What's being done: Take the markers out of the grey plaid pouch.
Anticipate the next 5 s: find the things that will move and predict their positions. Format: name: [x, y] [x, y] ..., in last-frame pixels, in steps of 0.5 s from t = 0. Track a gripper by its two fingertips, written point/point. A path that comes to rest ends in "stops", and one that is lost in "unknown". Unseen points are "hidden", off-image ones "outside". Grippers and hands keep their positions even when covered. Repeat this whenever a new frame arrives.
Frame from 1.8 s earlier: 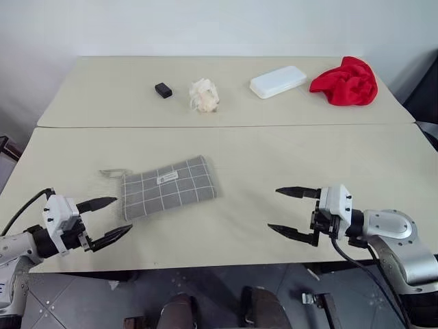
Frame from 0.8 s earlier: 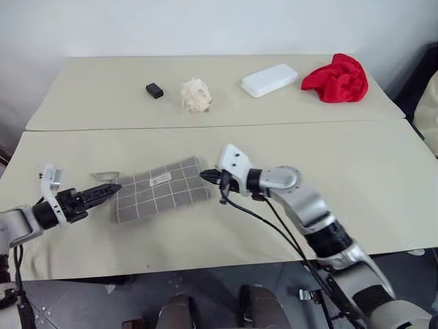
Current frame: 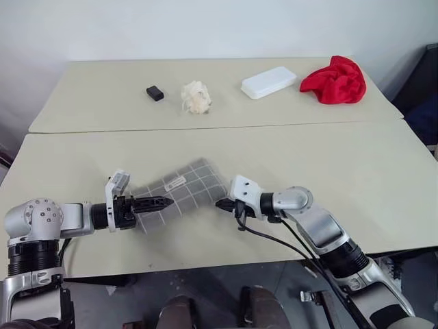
grey plaid pouch: [178, 195] [177, 194] [176, 193] [175, 192] [177, 167] [191, 154] [204, 161] [203, 165] [202, 165] [202, 160] [207, 163]
left gripper: [170, 201]/[174, 201] [163, 195]/[168, 195] [157, 189]/[162, 189] [153, 188]/[157, 188] [155, 169]/[159, 170] [169, 160]/[173, 162] [190, 169]/[193, 173] [194, 173]/[197, 177] [193, 172]/[195, 175] [188, 171]/[192, 176] [188, 174]/[192, 177]
right gripper: [216, 203]/[215, 205] [211, 198]/[210, 201] [206, 194]/[205, 196] [203, 191]/[201, 193] [221, 183]/[220, 195] [234, 162]/[230, 185] [214, 153]/[204, 175] [196, 160]/[191, 169] [197, 161]/[197, 163] [225, 141]/[225, 143] [261, 128]/[261, 130]

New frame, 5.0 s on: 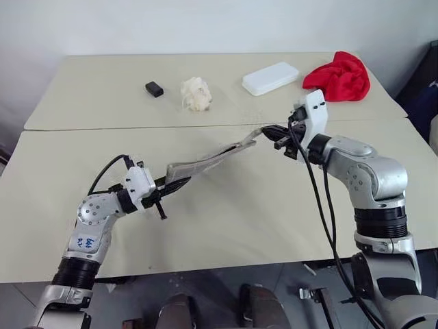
grey plaid pouch: [207, 163] [208, 166] [220, 173] [232, 180] [242, 186] [243, 186] [246, 184] [243, 179] [240, 175] stops
left gripper: [188, 174]/[192, 177] [189, 181]/[192, 183] [199, 184]/[203, 186] [210, 187]/[213, 189] [219, 190]/[221, 192] [219, 192]/[222, 194] [219, 193]/[222, 196] [218, 191]/[221, 194] [216, 189]/[220, 192] [215, 186]/[218, 189] [216, 182]/[219, 185]
right gripper: [261, 128]/[261, 130] [286, 130]/[287, 132] [268, 148]/[269, 150] [251, 166]/[251, 168] [235, 182]/[235, 185] [231, 185]/[232, 191] [231, 183]/[232, 194] [229, 179]/[230, 192] [227, 175]/[227, 188] [224, 171]/[224, 184] [230, 165]/[232, 185]

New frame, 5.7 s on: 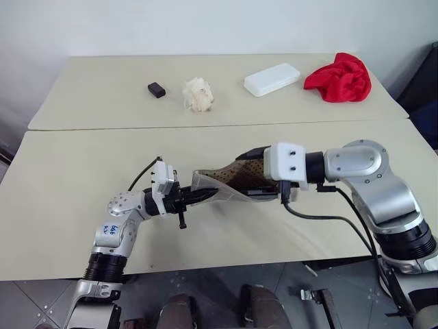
grey plaid pouch: [242, 182] [242, 182] [242, 181] [242, 183] [241, 185] [243, 187] [244, 185] [247, 185] [249, 186] [246, 191] [244, 195]
black marker with red cap: hidden hidden hidden hidden hidden hidden hidden [256, 196] [265, 192] [272, 181] [277, 165]
left gripper: [216, 188]/[219, 190] [216, 188]/[220, 190] [217, 188]/[220, 190] [219, 188]/[223, 189] [221, 191]/[224, 192] [221, 193]/[224, 195] [220, 191]/[224, 193] [222, 194]/[225, 196] [224, 197]/[228, 199] [220, 201]/[224, 203] [215, 204]/[219, 205]
right gripper: [235, 159]/[240, 193] [245, 160]/[250, 199] [253, 163]/[255, 192] [239, 176]/[241, 193] [233, 183]/[236, 196] [230, 184]/[234, 198] [232, 183]/[235, 197] [237, 187]/[239, 195] [245, 185]/[247, 192] [258, 173]/[255, 184] [266, 156]/[260, 168]

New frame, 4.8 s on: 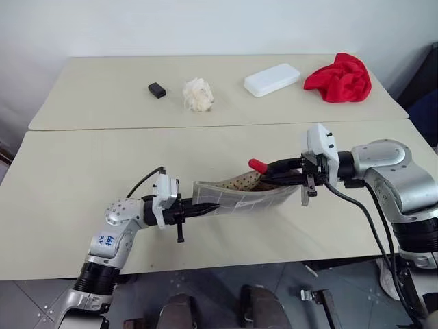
grey plaid pouch: [245, 195] [245, 194] [244, 192] [245, 189] [246, 188] [246, 189] [246, 191] [246, 193] [245, 191] [242, 186] [240, 185]
black marker with red cap: [276, 174] [301, 141] [324, 172] [328, 204] [329, 203] [330, 204] [327, 205] hidden hidden hidden hidden
right gripper: [265, 166]/[260, 180] [287, 133]/[283, 143] [324, 156]/[317, 166] [322, 153]/[315, 171] [273, 162]/[272, 179] [242, 184]/[244, 197] [237, 186]/[240, 199] [231, 189]/[234, 203] [228, 188]/[231, 203] [225, 184]/[228, 199] [223, 184]/[226, 198]

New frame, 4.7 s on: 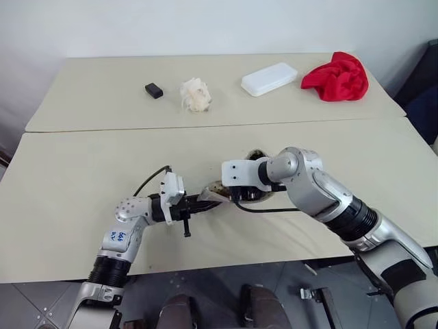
grey plaid pouch: [241, 184] [240, 185] [237, 185] [246, 187] [246, 187] [246, 186] [245, 195] [244, 197] [234, 176] [236, 185] [239, 194]
left gripper: [220, 199]/[223, 202] [218, 199]/[222, 202] [214, 197]/[218, 199] [217, 196]/[220, 198] [216, 197]/[219, 199] [218, 198]/[222, 200] [221, 208]/[224, 210] [220, 208]/[224, 210] [212, 192]/[216, 193] [212, 198]/[216, 200] [212, 206]/[216, 207]
right gripper: [224, 183]/[227, 197] [222, 185]/[225, 199] [220, 186]/[223, 198] [228, 188]/[229, 193] [228, 189]/[229, 194] [231, 188]/[227, 194] [229, 200]/[228, 207] [226, 201]/[226, 208] [229, 179]/[229, 184] [239, 173]/[236, 181] [252, 164]/[246, 175]

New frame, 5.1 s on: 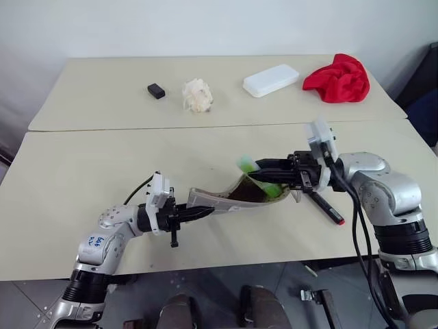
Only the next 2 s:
grey plaid pouch: [240, 196] [229, 190] [197, 185] [178, 182] [179, 182]
green highlighter: [260, 177] [303, 159] [342, 190] [339, 193] hidden
left gripper: [212, 207]/[216, 208] [202, 202]/[205, 204] [170, 190]/[174, 192] [127, 184]/[139, 195] [106, 189]/[125, 214]
right gripper: [255, 162]/[248, 174] [302, 142]/[292, 153] [339, 164]/[327, 176] [315, 161]/[302, 187] [281, 178]/[272, 212]

